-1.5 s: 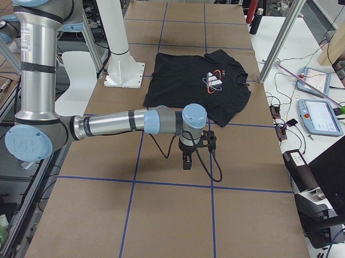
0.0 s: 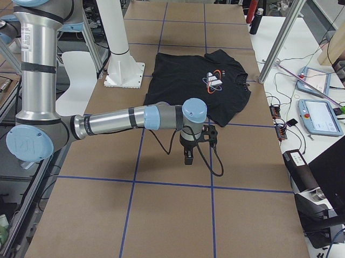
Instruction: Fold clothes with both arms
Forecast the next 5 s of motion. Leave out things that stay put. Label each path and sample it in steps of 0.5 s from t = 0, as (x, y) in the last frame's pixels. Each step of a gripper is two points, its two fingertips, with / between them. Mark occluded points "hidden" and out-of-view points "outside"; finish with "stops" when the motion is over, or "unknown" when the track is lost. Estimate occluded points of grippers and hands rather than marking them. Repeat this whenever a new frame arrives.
robot's right gripper: (186, 144)/(187, 162) (197, 134)/(198, 150) (216, 126)/(217, 141) (221, 122)/(223, 135) (224, 119)/(226, 131) (223, 120)/(224, 131) (223, 121)/(224, 131) (222, 124)/(223, 129) (223, 124)/(223, 124) (221, 105)/(221, 105) (220, 93)/(220, 93)

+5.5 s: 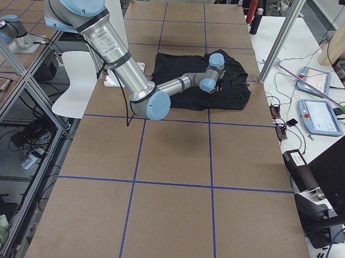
robot's left gripper: outside outside/(203, 1) (216, 16)/(214, 19) (219, 31)/(220, 34) (220, 42)/(221, 45) (219, 47)/(220, 49) (219, 48)/(220, 50) (219, 49)/(220, 51) (219, 49)/(219, 51) (219, 50)/(219, 50) (222, 49)/(222, 49)
robot's right gripper: (218, 90)/(218, 90) (218, 88)/(218, 90) (210, 79)/(210, 90) (204, 80)/(203, 93) (204, 81)/(203, 94) (204, 81)/(203, 94) (204, 82)/(203, 94) stops

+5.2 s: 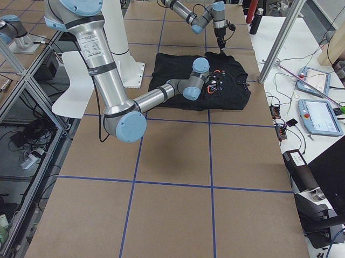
robot's left gripper: (221, 53)/(221, 53) (222, 60)/(222, 60) (222, 60)/(223, 61) (218, 55)/(221, 57) (213, 52)/(216, 53) stops
robot's right gripper: (205, 84)/(203, 97) (205, 85)/(204, 98) (205, 86)/(204, 98) (201, 83)/(197, 95) (179, 86)/(172, 97) (160, 93)/(152, 104) (153, 98)/(145, 107) (152, 98)/(144, 107) (150, 99)/(143, 107) (150, 100)/(143, 107) (146, 103)/(146, 104)

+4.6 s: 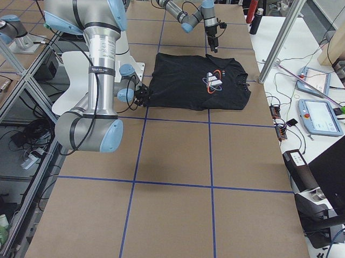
robot's left gripper: (212, 52)/(215, 53) (212, 52)/(215, 53) (209, 49)/(213, 50) (192, 48)/(196, 49) (176, 49)/(179, 50) (166, 51)/(168, 54) (163, 52)/(164, 55) (160, 53)/(161, 56) (159, 54)/(160, 56) (159, 55)/(160, 56) (157, 53)/(157, 53)
robot's right gripper: (149, 101)/(144, 106) (145, 104)/(145, 104) (144, 103)/(143, 104) (142, 101)/(142, 101) (145, 101)/(144, 102) stops

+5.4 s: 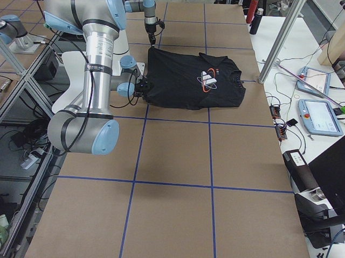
black printed T-shirt: (193, 80) (198, 80) (204, 80) (207, 80) (210, 79) (213, 79) (214, 79) stops
robot's left gripper: (153, 49)/(153, 49) (157, 44)/(157, 44) (177, 42)/(177, 42) (193, 41)/(193, 41) (204, 41)/(204, 41) (211, 44)/(212, 44) (216, 47)/(216, 47) (218, 48)/(218, 48) (219, 48)/(220, 48) (221, 45)/(223, 46) (222, 44)/(225, 44)
robot's right gripper: (146, 96)/(145, 97) (156, 90)/(156, 90) (179, 85)/(179, 85) (199, 88)/(199, 89) (214, 90)/(213, 90) (222, 93)/(222, 94) (227, 96)/(227, 96) (232, 97)/(231, 98) (234, 96)/(233, 97) (234, 93)/(230, 97) (217, 92)/(212, 98)

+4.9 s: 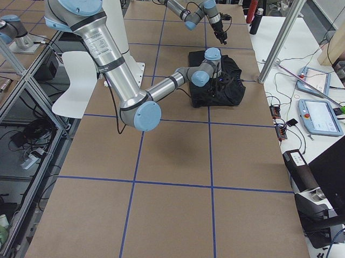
black printed T-shirt: (216, 80) (216, 80) (216, 80) (216, 80) (216, 80) (206, 84) (189, 89) (178, 90) stops
robot's left gripper: (222, 44)/(225, 45) (222, 43)/(225, 44) (222, 43)/(225, 44) (221, 43)/(224, 44) (221, 43)/(224, 44) (221, 43)/(225, 44) (220, 41)/(223, 41) (214, 40)/(217, 40) (202, 42)/(206, 42) (190, 52)/(193, 54) (185, 57)/(188, 59)
robot's right gripper: (220, 91)/(215, 97) (203, 95)/(198, 101) (199, 97)/(193, 104) (197, 99)/(194, 104) (195, 100)/(195, 100) (181, 97)/(181, 97) (151, 91)/(151, 91) (134, 86)/(131, 89) (156, 76)/(147, 85) (170, 73)/(161, 83) (175, 75)/(166, 85)

